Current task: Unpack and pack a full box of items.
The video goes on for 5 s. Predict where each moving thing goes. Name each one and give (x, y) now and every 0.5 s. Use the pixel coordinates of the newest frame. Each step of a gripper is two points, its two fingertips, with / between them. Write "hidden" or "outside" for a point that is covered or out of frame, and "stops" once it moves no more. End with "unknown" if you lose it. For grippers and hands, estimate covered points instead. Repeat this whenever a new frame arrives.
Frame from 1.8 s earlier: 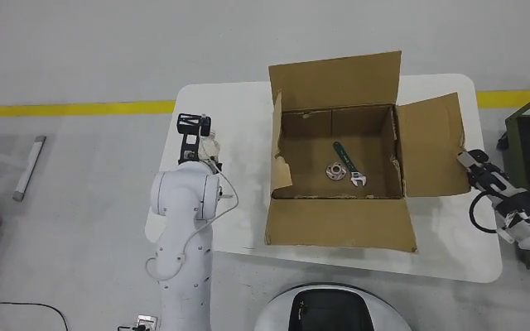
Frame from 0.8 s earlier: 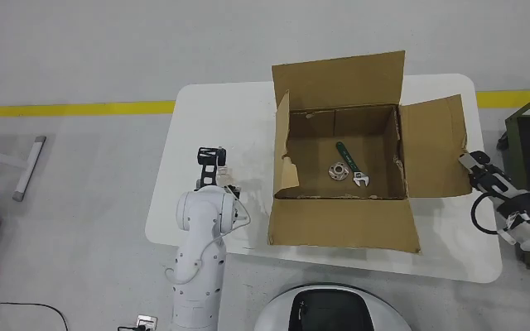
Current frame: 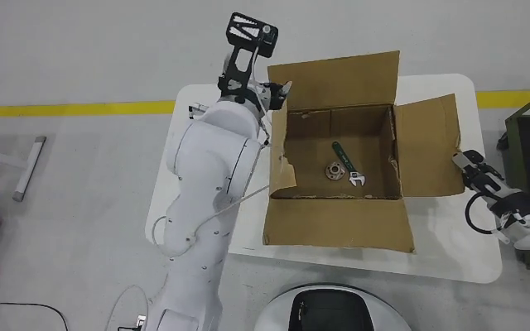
robot's left gripper: (226, 62)/(294, 88) (316, 88)/(373, 119) (300, 119)/(303, 120) (279, 113)/(297, 121) (244, 114)/(259, 119) (241, 137)/(249, 139) (223, 137)/(267, 147) (208, 105)/(266, 119) (206, 86)/(265, 109) stops
robot's right gripper: (454, 155)/(454, 155) (453, 156)/(453, 156) (452, 160)/(452, 160) (453, 163)/(454, 163) (454, 166)/(454, 166) (453, 168)/(453, 168) (456, 164)/(456, 165) (473, 115)/(506, 116) (340, 161)/(376, 144) (349, 156)/(350, 156) (349, 156)/(350, 156)

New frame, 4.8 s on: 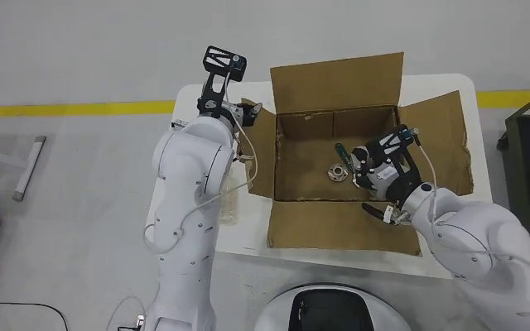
round metal flange: (338, 173) (338, 173) (338, 173) (338, 173) (338, 173) hidden hidden hidden (353, 146) (414, 130) (494, 156)
robot's left gripper: (205, 88)/(264, 109) (205, 88)/(264, 109) (205, 88)/(264, 109) (183, 92)/(246, 104) (179, 100)/(240, 110) stops
robot's right gripper: (349, 156)/(350, 156) (361, 158)/(361, 157) (348, 157)/(349, 157) (351, 154)/(353, 153) (324, 167)/(342, 154) (327, 173)/(345, 160) (327, 175)/(344, 163) (331, 175)/(341, 167) (336, 157)/(340, 154) (406, 113)/(412, 111) (520, 141)/(528, 142)

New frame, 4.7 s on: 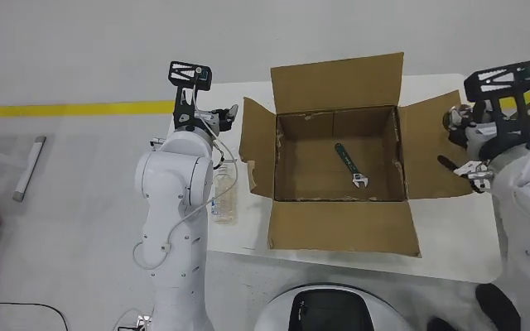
round metal flange: (455, 120) (520, 180) (467, 230) (449, 227) (448, 226) (448, 226) (448, 226) hidden hidden hidden hidden
robot's right gripper: (458, 113)/(465, 112) (522, 174)/outside (468, 227)/(474, 227) (445, 225)/(455, 225) (447, 202)/(505, 206) (497, 124)/(528, 125) (376, 135)/(377, 135) (327, 166)/(363, 141) (324, 173)/(364, 145) (323, 178)/(362, 150) (332, 168)/(350, 156)

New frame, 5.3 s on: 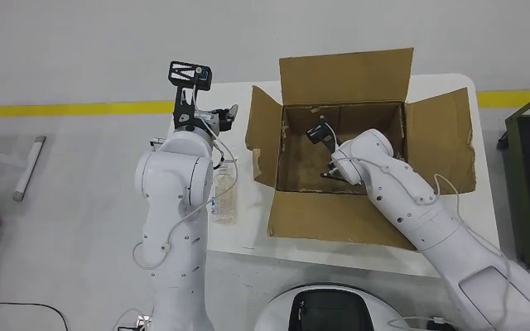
green-handled adjustable wrench: hidden hidden hidden hidden hidden (383, 122) (466, 122) (510, 164) (481, 199) (473, 216) (478, 221)
robot's right gripper: (331, 166)/(350, 153) (338, 163)/(354, 153) (339, 166)/(353, 157) (345, 163)/(346, 162) (344, 154)/(346, 154) (369, 123)/(371, 122) (480, 99)/(482, 99) (509, 170)/(511, 170) (468, 200)/(470, 201) (470, 203)/(472, 203) (476, 214)/(478, 214)

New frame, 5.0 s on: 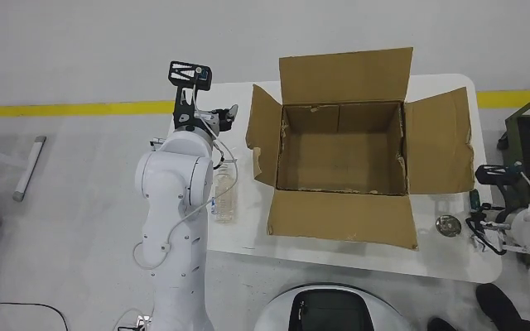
robot's left gripper: (179, 100)/(240, 110) (179, 100)/(240, 110) (179, 100)/(240, 110) (179, 100)/(240, 110) (179, 100)/(240, 110) (179, 100)/(240, 110) (179, 100)/(240, 110) (177, 116)/(235, 129) (184, 163)/(234, 170) (198, 180)/(243, 192) (200, 195)/(242, 204)
robot's right gripper: (476, 214)/(478, 214) (460, 214)/(484, 215) (513, 165)/(516, 165) (502, 167)/(503, 167) (502, 167)/(503, 167) (488, 172)/(522, 178) (514, 133)/outside outside outside outside outside

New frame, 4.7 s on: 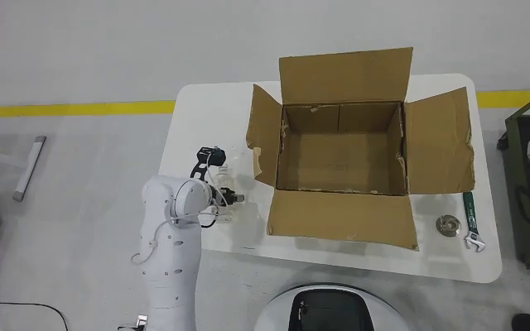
clear plastic bottle: (223, 194) (222, 193) (222, 193) (222, 193) (215, 187) (219, 173) (242, 145) (264, 117) (289, 114) (314, 118) (323, 126)
robot's left gripper: (202, 190)/(245, 200) (197, 196)/(239, 203) (196, 195)/(237, 201) (202, 194)/(237, 200) (210, 194)/(230, 197) (196, 171)/(218, 171) (191, 133)/(213, 134) (249, 112)/(271, 122) (302, 131)/(324, 142) (303, 132)/(325, 143) (319, 128)/(342, 139)
robot's right gripper: outside (528, 136)/(528, 137) (488, 131)/(501, 140) (488, 131)/(505, 147) (482, 134)/(516, 148) (441, 147)/(467, 160) (437, 161)/(437, 161) (434, 163)/(445, 166) (509, 130)/outside outside outside

